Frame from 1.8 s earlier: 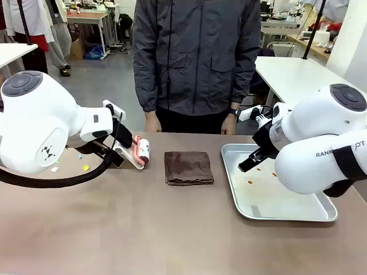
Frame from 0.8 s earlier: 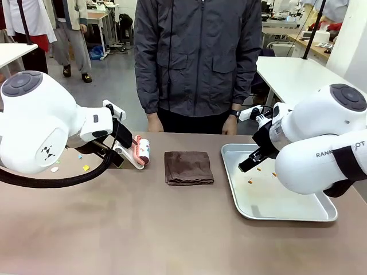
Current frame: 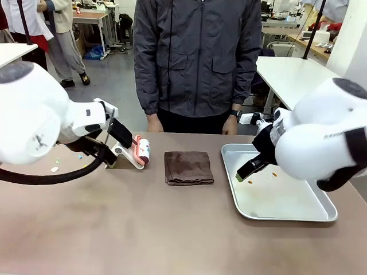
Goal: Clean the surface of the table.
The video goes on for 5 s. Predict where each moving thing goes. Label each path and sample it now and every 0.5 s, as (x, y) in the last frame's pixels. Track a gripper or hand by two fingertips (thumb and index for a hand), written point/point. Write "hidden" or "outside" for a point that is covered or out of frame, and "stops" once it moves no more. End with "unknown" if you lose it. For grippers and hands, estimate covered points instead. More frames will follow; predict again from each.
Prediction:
robot's left gripper: (113, 166)/(92, 154) (79, 143)/(58, 142) outside outside outside outside outside (66, 98)/(56, 112) (84, 110)/(71, 123) stops
robot's right gripper: (258, 168)/(238, 178) (278, 154)/(257, 154) (290, 123)/(278, 108) (292, 152)/(290, 139) (290, 149)/(288, 136) (292, 148)/(290, 134) (292, 138)/(288, 125) (281, 110)/(269, 99) (235, 113)/(221, 102) (229, 114)/(214, 103) (230, 113)/(215, 102)

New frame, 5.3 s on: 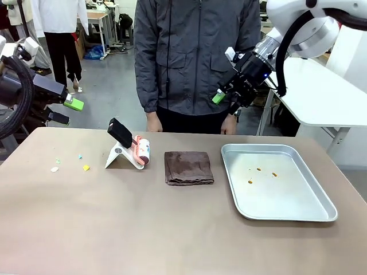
pink lint roller with black handle: (132, 143) (132, 143) (132, 143) (132, 143) (132, 143) (132, 143) (132, 143) (132, 143) (132, 143) (133, 143) (131, 136)
robot's left gripper: (83, 108)/(70, 122) (89, 115)/(75, 128) (101, 110)/(86, 125) (105, 110)/(90, 124) (105, 112)/(89, 126) (119, 121)/(102, 135) (125, 122)/(108, 136) (125, 123)/(107, 137) (122, 131)/(118, 134) stops
robot's right gripper: (230, 114)/(215, 103) (222, 130)/(205, 122) (225, 141)/(205, 137) (217, 145)/(197, 140) (217, 145)/(197, 141) (219, 168)/(197, 166) (217, 169)/(194, 167) (213, 168)/(191, 165) (209, 170)/(193, 168) (203, 169)/(198, 169) (200, 169)/(199, 169)

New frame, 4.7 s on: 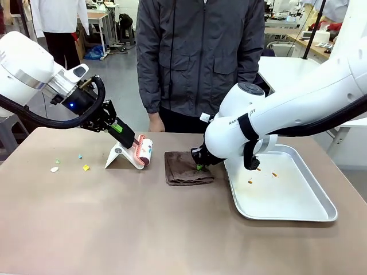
pink lint roller with black handle: (133, 143) (130, 131) (127, 118) (85, 117) (17, 123) (2, 138) (0, 147) (0, 151) stops
brown cloth: (189, 168) (188, 159) (188, 149) (211, 154) (251, 168) (316, 157) (330, 153) stops
hand on the left: (164, 132)/(159, 138) (167, 132)/(162, 138) (169, 132)/(165, 138) (172, 131)/(167, 137) (174, 131)/(170, 136) (163, 131)/(159, 136) (158, 132)/(154, 137) (158, 131)/(154, 136) (142, 116)/(138, 122) (121, 108)/(109, 113) (107, 112)/(83, 116)
hand on the right: outside outside (230, 133)/(235, 138) (232, 133)/(237, 138) (235, 133)/(239, 138) (222, 133)/(228, 138) (218, 133)/(223, 138) stops
robot's left gripper: (121, 132)/(118, 134) (122, 130)/(118, 133) (119, 108)/(117, 112) (52, 94)/(53, 100) outside outside outside stops
robot's right gripper: (200, 169)/(199, 169) (200, 169)/(199, 168) (187, 147)/(185, 146) (215, 141)/(215, 139) (256, 152)/(256, 150) (331, 136)/(331, 134) (342, 141)/(343, 139) stops

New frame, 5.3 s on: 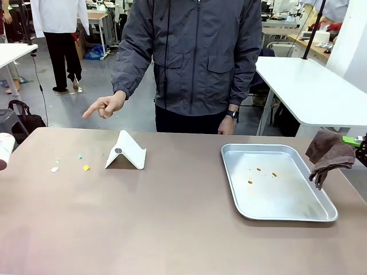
pink lint roller with black handle: (0, 152) (9, 154) (22, 154) (34, 154) (45, 155) (61, 152) (61, 143) (49, 131) (5, 137) (0, 167) (0, 168)
yellow paper scrap: (86, 167) (86, 167) (86, 167) (86, 167) (86, 167) (86, 167) (81, 160) (71, 149) (26, 151) hidden hidden
white paper scrap: (54, 170) (54, 170) hidden hidden hidden (92, 154) (87, 146) (78, 133) (29, 139) (4, 172) (5, 172)
green paper scrap: (57, 161) (57, 161) hidden hidden hidden (91, 146) (85, 139) (77, 126) (29, 128) (3, 157) (5, 157)
hand on the left: (106, 112)/(83, 117) (106, 114)/(83, 120) (114, 117)/(95, 123) (128, 122)/(115, 127) (141, 127)/(134, 131) (143, 132)/(139, 137) (142, 134)/(138, 140) (143, 133)/(140, 140) (154, 133)/(149, 140) (168, 133)/(163, 140) (167, 133)/(163, 139)
hand on the right: (218, 133)/(224, 137) (218, 133)/(223, 137) (217, 133)/(222, 138) (215, 133)/(220, 138) (212, 133)/(218, 138) (214, 134)/(219, 140) (216, 135)/(221, 141) (217, 135)/(222, 141) (220, 134)/(225, 140) (231, 133)/(235, 138) (231, 133)/(235, 138)
robot's left gripper: outside outside outside outside (17, 155)/(15, 160) (43, 149)/(41, 154) (54, 147)/(51, 151) (25, 129)/(24, 134) outside outside outside

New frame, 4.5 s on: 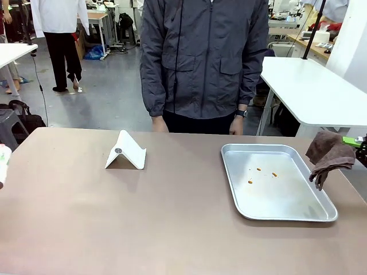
brown cloth: (330, 155) (330, 155) (330, 155) (321, 155) (304, 154) (295, 158) (288, 167) (281, 172) (273, 174) (263, 177) (253, 177)
robot's right gripper: (341, 143)/(342, 141) (341, 143)/(342, 141) (341, 143)/(342, 141) (340, 143)/(341, 142) (304, 143)/(304, 142) (302, 145)/(302, 145) (292, 163)/(292, 162) (279, 167)/(279, 167) (265, 174)/(264, 174) (253, 178)/(253, 178) (243, 180)/(242, 180)

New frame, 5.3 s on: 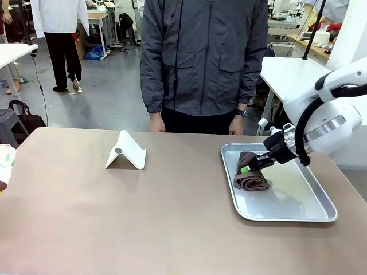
pink lint roller with black handle: (0, 168) (0, 168) (0, 168) (0, 168) (0, 168) (0, 168) (0, 168) (0, 168) (0, 168) (0, 157) (3, 121)
brown cloth: (251, 173) (266, 165) (279, 168) (287, 171) (308, 160) (330, 148) (323, 149) (324, 149) (325, 150) (298, 145) (249, 145)
yellow paper scrap: (1, 192) (1, 192) (1, 192) (1, 192) (1, 192) (1, 192) (1, 192) (1, 192) (1, 192) hidden (29, 145)
white paper scrap: (7, 173) (7, 173) (7, 173) (7, 173) (7, 173) (7, 173) (7, 173) (7, 173) (7, 173) (2, 160) (36, 123)
green paper scrap: (7, 158) (7, 158) (7, 158) (7, 158) (7, 158) (7, 158) (7, 158) (7, 158) (7, 158) (1, 144) (33, 107)
robot's right gripper: (243, 173)/(242, 173) (262, 163)/(261, 162) (283, 165)/(283, 165) (294, 160)/(294, 160) (324, 143)/(325, 142) (340, 133)/(341, 131) (338, 134)/(339, 132) (338, 134)/(339, 132) (338, 134)/(339, 132) (309, 130)/(311, 129) (243, 133)/(244, 131)

